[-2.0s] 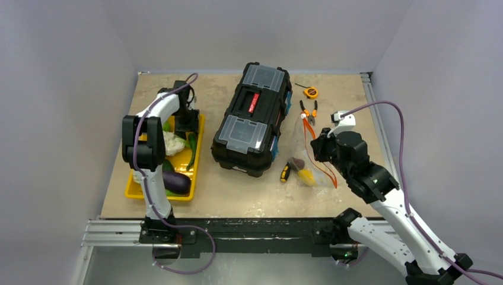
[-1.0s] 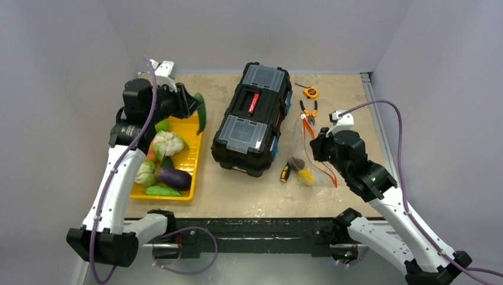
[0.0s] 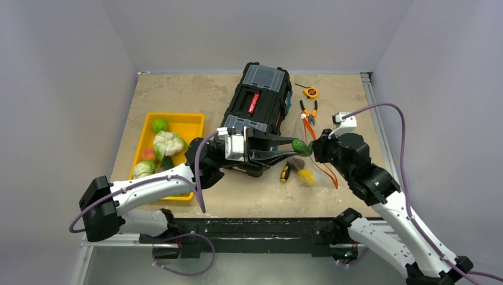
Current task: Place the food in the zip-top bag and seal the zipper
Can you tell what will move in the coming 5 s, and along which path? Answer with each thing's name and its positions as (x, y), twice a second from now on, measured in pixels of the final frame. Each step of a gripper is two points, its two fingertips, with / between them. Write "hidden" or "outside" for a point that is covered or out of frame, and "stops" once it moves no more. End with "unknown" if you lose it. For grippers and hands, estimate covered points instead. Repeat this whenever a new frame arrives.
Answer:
long dark green pepper: (301, 147) (310, 139) (311, 135) (302, 169) stops
round bright green fruit: (160, 125) (160, 125) (160, 125) (160, 125) hidden hidden hidden (160, 125) (162, 125) (161, 115) (218, 95)
robot's left gripper: (298, 144)/(298, 150) (307, 136)/(308, 141) (310, 133)/(312, 138) (300, 124)/(309, 151) (248, 131)/(263, 148) (153, 137)/(179, 132) (143, 144)/(158, 128) (153, 134)/(162, 119) (156, 131)/(162, 120) (157, 124)/(161, 113) (203, 90)/(209, 87)

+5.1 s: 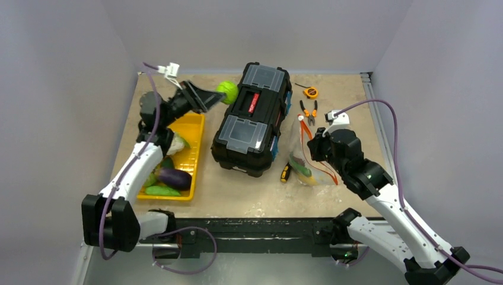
long dark green pepper: (300, 167) (306, 168) (312, 169) (319, 170) (319, 172) (310, 175) (303, 176) stops
round bright green fruit: (227, 92) (261, 112) (285, 124) (309, 136) (322, 148) (316, 162) (312, 168) stops
clear zip-top bag with orange zipper: (311, 157) (315, 157) (319, 158) (323, 159) (324, 160) (318, 160) (313, 161) stops
yellow corn-like food: (307, 177) (312, 178) (318, 180) (323, 181) (324, 182) (316, 183) (312, 184) (315, 184) (317, 184) stops
small dark purple fruit: (297, 163) (305, 164) (314, 166) (324, 168) (329, 168) hidden hidden hidden hidden hidden hidden
robot's left gripper: (219, 94)/(224, 94) (280, 139)/(282, 152) (308, 134)/(313, 147) (317, 142)/(324, 154) (308, 151)/(317, 162) (309, 142)/(327, 159) (268, 140)/(285, 159) (186, 139)/(210, 152) (145, 151)/(170, 146) (135, 158)/(149, 141) (139, 160)/(148, 142)
robot's right gripper: (308, 143)/(308, 143) (310, 142)/(310, 142) (316, 143)/(316, 143) (332, 144)/(332, 144) (331, 146)/(331, 146) (324, 146)/(324, 146) (323, 145)/(323, 145) (321, 145)/(321, 145) (321, 145)/(321, 145) (321, 145)/(321, 145) (316, 145)/(316, 145)

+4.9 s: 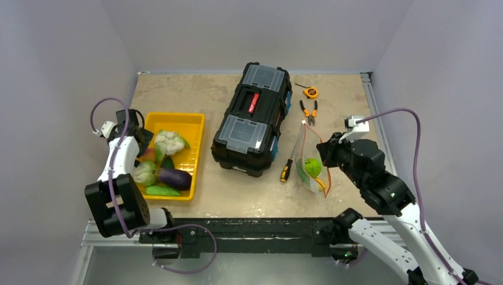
orange-pink peach: (148, 154) (150, 150) (151, 145) (154, 145) (154, 141) (157, 140) (156, 140) (156, 140) (155, 139) (157, 131) (187, 102)
robot's left gripper: (138, 161)/(147, 143) (146, 153)/(153, 137) (150, 148)/(154, 138) (151, 148)/(154, 141) (151, 139)/(151, 139) (151, 150)/(159, 131) (152, 148)/(160, 129) (153, 146)/(159, 130) (154, 145)/(158, 135) (147, 139)/(152, 128) (175, 105)/(181, 100)

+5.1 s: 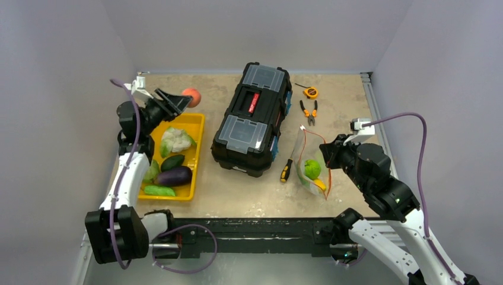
orange-pink peach: (191, 98) (266, 157) (309, 168) (311, 163) (314, 176) stops
robot's left gripper: (185, 101)/(190, 98) (262, 152)/(263, 162) (302, 164)/(310, 175) (302, 148)/(313, 159) (292, 145)/(310, 162) (240, 148)/(255, 171) (170, 152)/(196, 156) (160, 164)/(181, 149) (166, 174)/(173, 160) (165, 172)/(171, 155) (169, 170)/(173, 156)

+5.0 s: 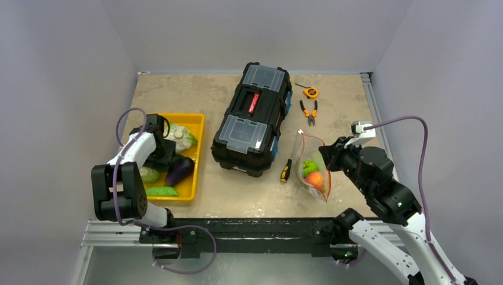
round bright green fruit: (310, 168) (310, 168) (310, 168) (309, 168) (308, 167) (308, 165) (302, 164) stops
dark green avocado: (168, 161) (166, 147) (219, 138) (263, 145) (300, 156) (304, 167) (306, 182) stops
robot's left gripper: (169, 170)/(173, 156) (159, 155)/(164, 141) (212, 125)/(215, 125) (280, 157)/(282, 166) (294, 151)/(306, 158) (293, 150)/(314, 161) (284, 149)/(303, 165) (215, 144)/(239, 157) (148, 145)/(178, 148) (146, 162)/(171, 154) (145, 184)/(156, 162)

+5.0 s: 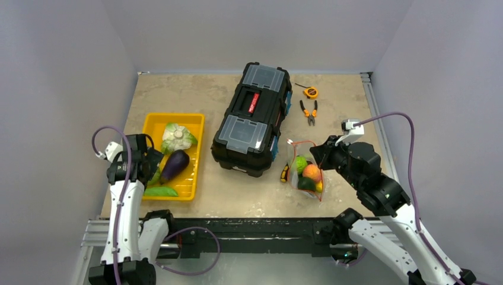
pale green cabbage: (147, 170) (147, 170) hidden hidden (156, 161) stops
light green cucumber: (161, 191) (158, 190) (151, 188) (150, 188) (149, 188) (149, 188) (149, 188) (149, 188) (149, 188) (154, 185) (153, 181)
robot's left gripper: (146, 183)/(157, 161) (147, 197)/(152, 177) (147, 183)/(154, 164) (151, 171)/(165, 152) (134, 182)/(143, 159) (136, 186)/(141, 165) (138, 185)/(141, 163) (138, 189)/(141, 167) (140, 192)/(140, 172) (142, 190)/(143, 177) (138, 181)/(138, 177)

